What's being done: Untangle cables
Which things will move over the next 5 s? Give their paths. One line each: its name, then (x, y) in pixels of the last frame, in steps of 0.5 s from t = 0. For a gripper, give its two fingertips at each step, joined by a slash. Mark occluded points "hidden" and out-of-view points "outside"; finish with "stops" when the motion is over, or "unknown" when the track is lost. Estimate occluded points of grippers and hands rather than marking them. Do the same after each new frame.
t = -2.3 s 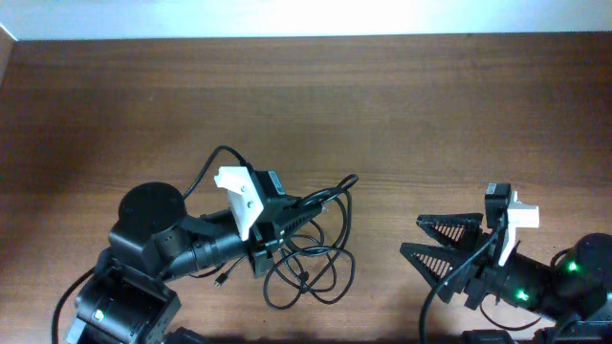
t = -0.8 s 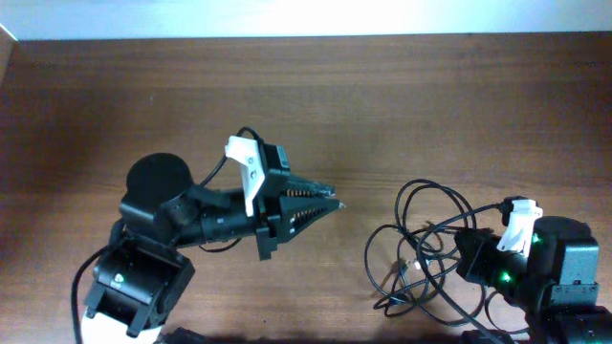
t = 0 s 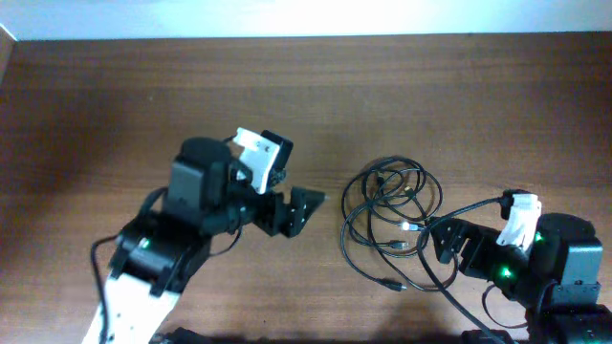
long black cable: (392, 203) (392, 203) (393, 201) (391, 193) (341, 135) (236, 72) (132, 128) (48, 205) (35, 240) (41, 265) (48, 270)
black cable with large plug: (381, 218) (381, 218) (381, 218) (376, 219) (362, 223) (347, 226) (338, 227) stops
thin black cable with silver plug: (411, 231) (411, 231) (411, 230) (409, 229) (404, 227) (400, 225) stops
robot's left gripper: (286, 175)/(323, 197) (349, 185)/(379, 215) (366, 211)/(370, 215) (386, 173)/(386, 173) (326, 141)/(326, 141) (183, 56)/(183, 56) (126, 53)/(126, 53) outside (19, 211)/(19, 211) (6, 233)/(49, 196) (163, 166)/(205, 157)
robot's right gripper: (431, 221)/(474, 231) (462, 227)/(505, 255) (468, 236)/(499, 257) (469, 238)/(486, 249) (449, 226)/(477, 240) (448, 227)/(477, 240) (434, 227)/(459, 235) (427, 230)/(451, 237) (426, 234)/(450, 241) (426, 234)/(450, 240) (421, 233)/(456, 241)

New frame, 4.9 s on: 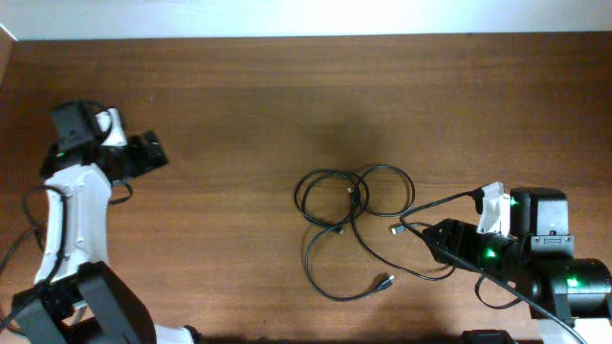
black cable with large plug: (338, 227) (338, 227) (338, 227) (339, 230) (354, 153) (362, 128) (386, 143) (400, 205) (390, 167) (383, 150) (376, 132)
thin black cable with silver plug: (399, 224) (399, 224) (399, 224) (399, 224) (399, 224) (398, 223) (400, 229) (405, 230) (396, 246) (402, 233) (407, 220)
robot's left gripper: (119, 170)/(161, 151) (292, 190)/(319, 222) (317, 223)/(334, 262) (325, 237)/(330, 248) (333, 148)/(333, 148) (302, 78)/(302, 78) (345, 93)/(345, 93) (378, 165)/(378, 165) (355, 107)/(355, 107) (384, 103)/(384, 103) (367, 87)/(367, 87)
robot's right gripper: (424, 234)/(452, 241) (437, 225)/(483, 247) (447, 213)/(484, 238) (454, 212)/(487, 231) (451, 221)/(485, 239) (435, 222)/(466, 230) (425, 197)/(450, 189) (439, 174)/(467, 183) (418, 195)/(435, 190) (419, 186)/(438, 177) (424, 175)/(447, 177)

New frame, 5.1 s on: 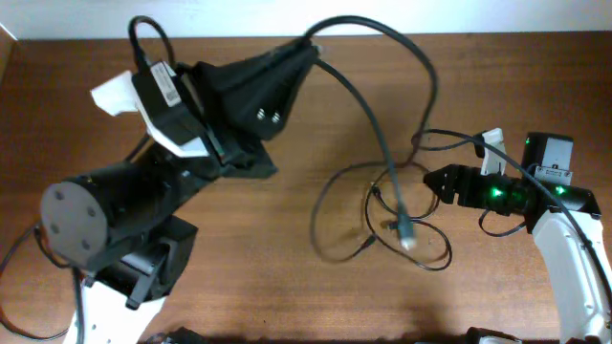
black cable with large plug: (375, 129) (236, 94) (72, 100) (59, 131) (57, 149) (67, 151) (80, 155) stops
thin black cable with silver plug: (408, 218) (408, 218) (408, 218) (408, 218) (408, 218) (408, 218) (408, 218) (408, 218) (409, 219) (409, 224) (362, 196)
robot's left gripper: (320, 56)/(320, 56) outside outside outside (0, 117)/(0, 117) (87, 137)/(87, 137) (133, 124)/(170, 143) (295, 156)/(318, 183) (386, 204)/(390, 249) (422, 222)/(421, 250) (397, 197)/(397, 199)
robot's right gripper: (425, 178)/(449, 181) (419, 177)/(440, 179) (423, 202)/(448, 196) (422, 204)/(447, 199) (422, 205)/(447, 200) (422, 205)/(448, 200) (422, 205)/(448, 200) (443, 209)/(479, 219) (489, 213)/(534, 243) (503, 214)/(545, 246) (500, 214)/(543, 246)

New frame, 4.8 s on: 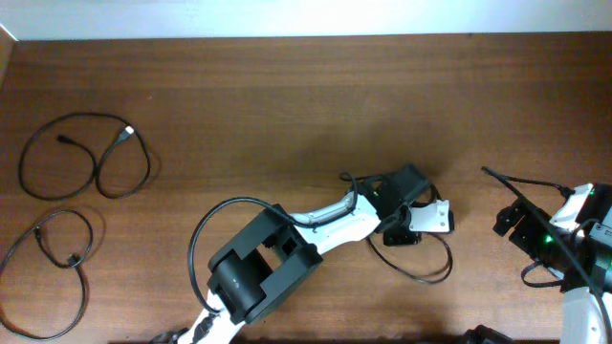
thin black cable with silver plug: (409, 231) (292, 143) (176, 103) (170, 103) stops
robot's left gripper: (419, 229)/(419, 231) (288, 127)/(290, 129) (158, 75)/(177, 79) (146, 91)/(194, 98) (183, 150)/(233, 158) (183, 150)/(233, 159) (181, 149)/(231, 158) (197, 147)/(253, 169) (204, 186)/(258, 210) (196, 204)/(246, 218) (187, 205)/(238, 215)
robot's right gripper: (501, 214)/(543, 245) (500, 214)/(542, 245) (494, 216)/(535, 247) (481, 211)/(523, 233) (468, 222)/(516, 230) stops

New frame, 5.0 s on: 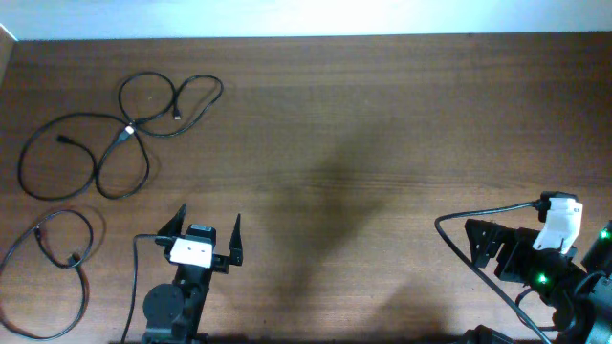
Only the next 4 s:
robot's right gripper: (468, 222)/(516, 230) (468, 222)/(516, 230) (483, 203)/(538, 204) (451, 199)/(505, 188) (440, 210)/(490, 202) (423, 215)/(472, 200) stops

